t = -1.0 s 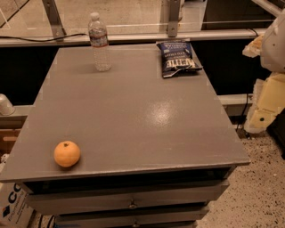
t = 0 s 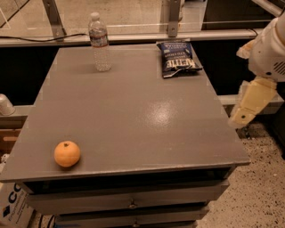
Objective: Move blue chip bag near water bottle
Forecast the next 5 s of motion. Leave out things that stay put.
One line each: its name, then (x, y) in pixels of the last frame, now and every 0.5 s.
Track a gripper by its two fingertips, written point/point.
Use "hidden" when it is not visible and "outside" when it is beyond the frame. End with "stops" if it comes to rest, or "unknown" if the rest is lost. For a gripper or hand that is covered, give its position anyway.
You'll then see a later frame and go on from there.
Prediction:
robot gripper with yellow fingers: (233, 124)/(238, 53) (217, 109)/(233, 54) (205, 93)/(228, 54) (195, 84)/(219, 51) (187, 76)/(211, 49) (182, 75)/(206, 49) (177, 73)/(200, 50) (179, 70)/(193, 56) (182, 67)/(187, 62) (187, 62)/(188, 60) (188, 57)/(190, 55)

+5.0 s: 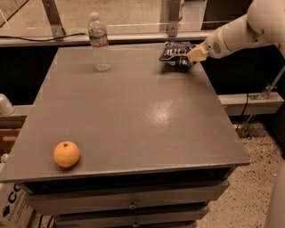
blue chip bag: (178, 54) (168, 54) (154, 55) (142, 57) (133, 60) (128, 63) (125, 64) (123, 66) (123, 67) (122, 70) (122, 71)
robot gripper with yellow fingers: (188, 57)/(190, 55) (178, 54)/(180, 52) (164, 53)/(166, 51) (153, 54)/(154, 52) (143, 57)/(145, 54) (138, 61)/(140, 58) (135, 64)/(136, 61) (132, 66)/(133, 63) (130, 69)/(131, 66) (126, 79)/(130, 66) (129, 85)/(137, 59)

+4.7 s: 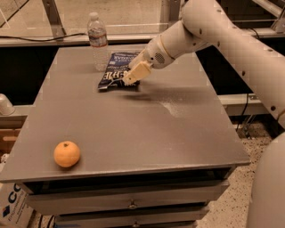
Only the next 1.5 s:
robot gripper with yellow fingers: (125, 82)/(130, 65) (131, 87)/(141, 56) (147, 86)/(161, 51) (160, 84)/(177, 49)

